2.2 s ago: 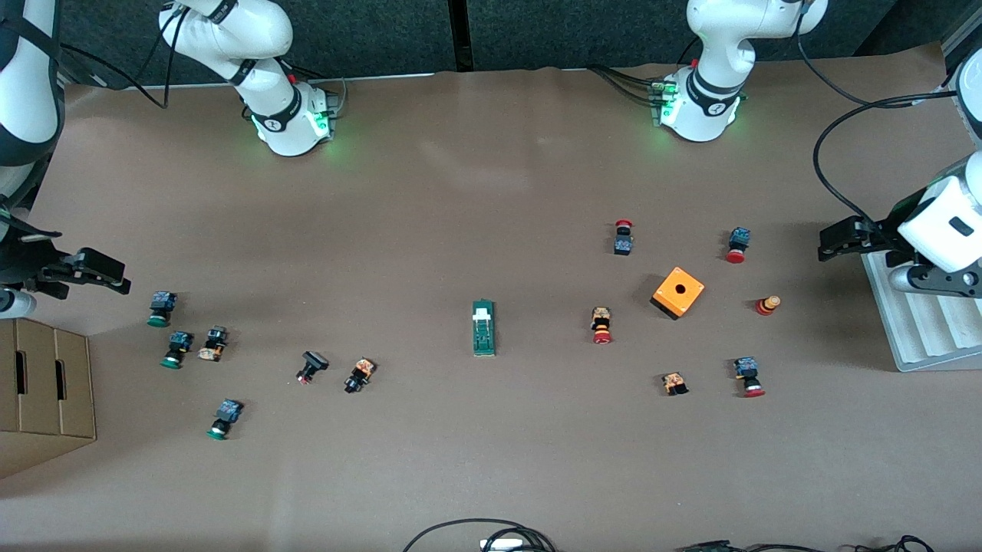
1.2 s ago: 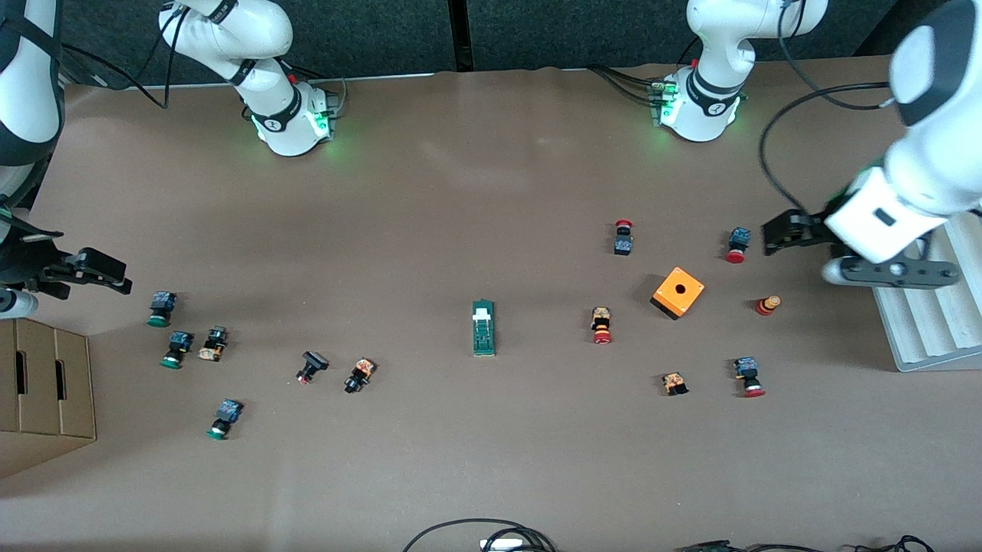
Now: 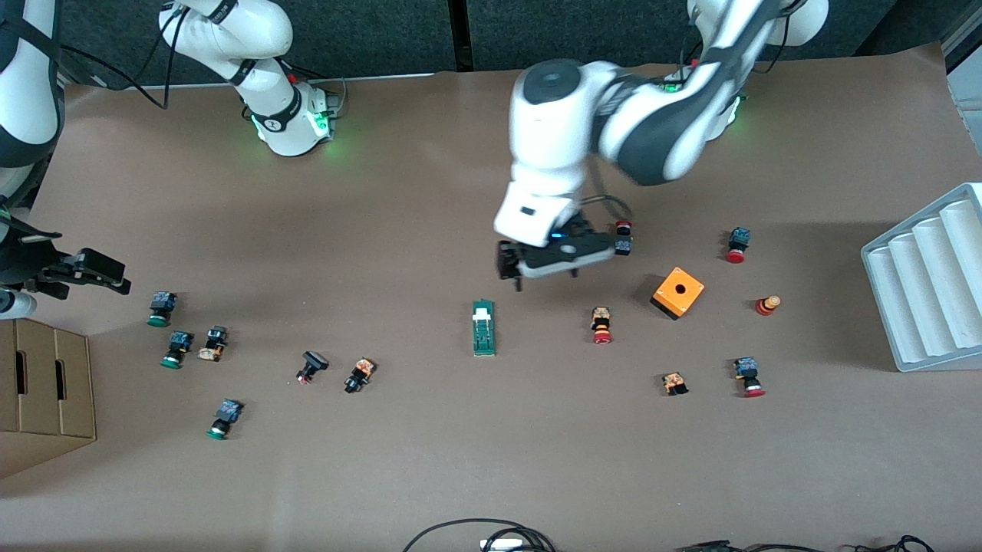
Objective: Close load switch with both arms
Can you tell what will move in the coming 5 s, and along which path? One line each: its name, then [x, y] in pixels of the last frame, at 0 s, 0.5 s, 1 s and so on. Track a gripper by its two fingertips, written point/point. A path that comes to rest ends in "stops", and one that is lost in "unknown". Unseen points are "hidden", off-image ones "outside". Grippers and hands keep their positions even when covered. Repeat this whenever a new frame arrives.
robot's left gripper: [517, 290]/[568, 276] [459, 288]/[504, 279] [458, 312]/[500, 307] [450, 310]/[490, 308] [462, 318]/[501, 315] [461, 315]/[499, 313] [466, 319]/[502, 318] [468, 317]/[496, 316] stops
robot's right gripper: [69, 295]/[126, 290] [68, 295]/[125, 291] [56, 294]/[112, 292] [71, 298]/[125, 296] [133, 304]/[175, 314] [244, 321]/[278, 347] [346, 339]/[367, 379] [427, 334]/[428, 379] [467, 321]/[464, 361] [479, 295]/[480, 330] [480, 293]/[481, 324]

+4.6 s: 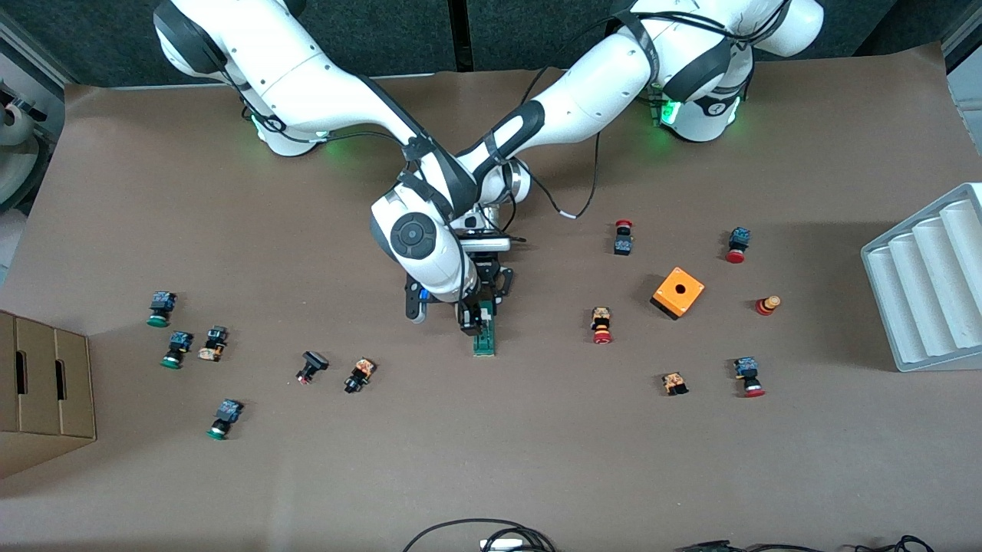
robot's right gripper: [480, 293]/[481, 327] [481, 294]/[481, 324] [481, 298]/[481, 326] [484, 300]/[485, 326] [484, 304]/[485, 328] [485, 307]/[486, 328] [485, 309]/[486, 328] [484, 309]/[485, 328] [484, 310]/[484, 328] [475, 323]/[475, 336] [476, 325]/[475, 337]

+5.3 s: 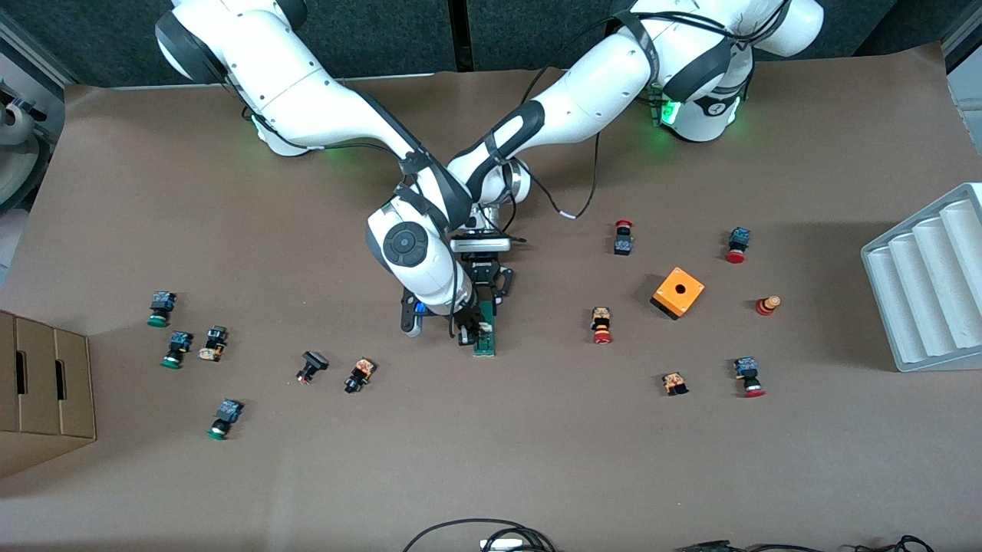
white lever of green load switch: [482, 327] [482, 327] [482, 330] [482, 336] [482, 343] [483, 348] stops
robot's right gripper: [480, 322]/[480, 334] [484, 320]/[484, 330] [484, 325]/[484, 333] [484, 332]/[484, 340] [482, 340]/[482, 348] [480, 346]/[480, 354] [476, 351]/[475, 360] [458, 343]/[457, 376] [381, 309]/[395, 352] [281, 282]/[309, 317] [159, 267]/[201, 285]

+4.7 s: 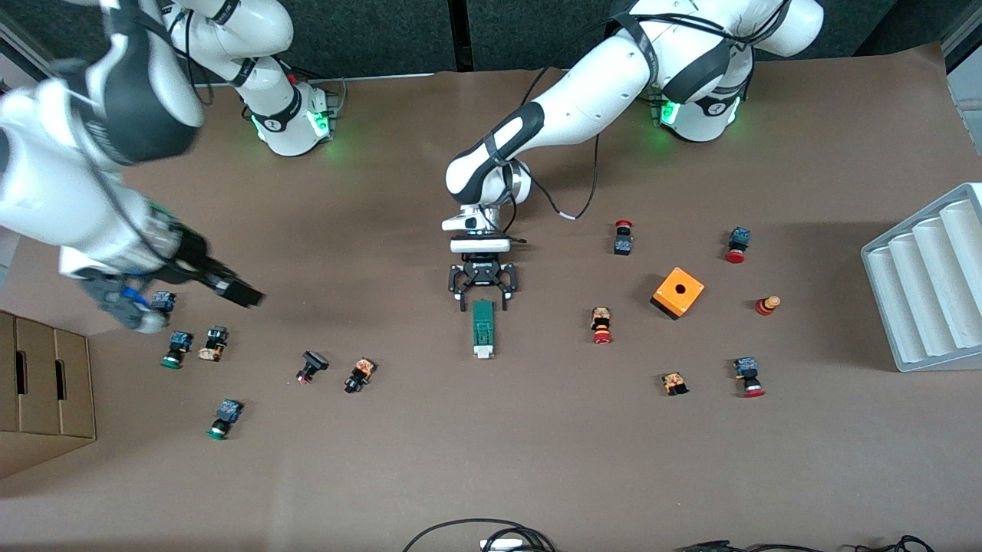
robot's left gripper: [464, 314]/[503, 313] [465, 314]/[504, 312] [467, 309]/[505, 304] [462, 296]/[501, 290] [464, 288]/[506, 286] [504, 288]/[551, 291] [592, 298]/[648, 306] [703, 308]/[764, 313] [779, 282]/[843, 287] [801, 260]/[865, 266] [805, 256]/[869, 258]
robot's right gripper: [221, 272]/[257, 299] [111, 270]/[156, 279] [81, 270]/[131, 276] [73, 270]/[125, 276] stops

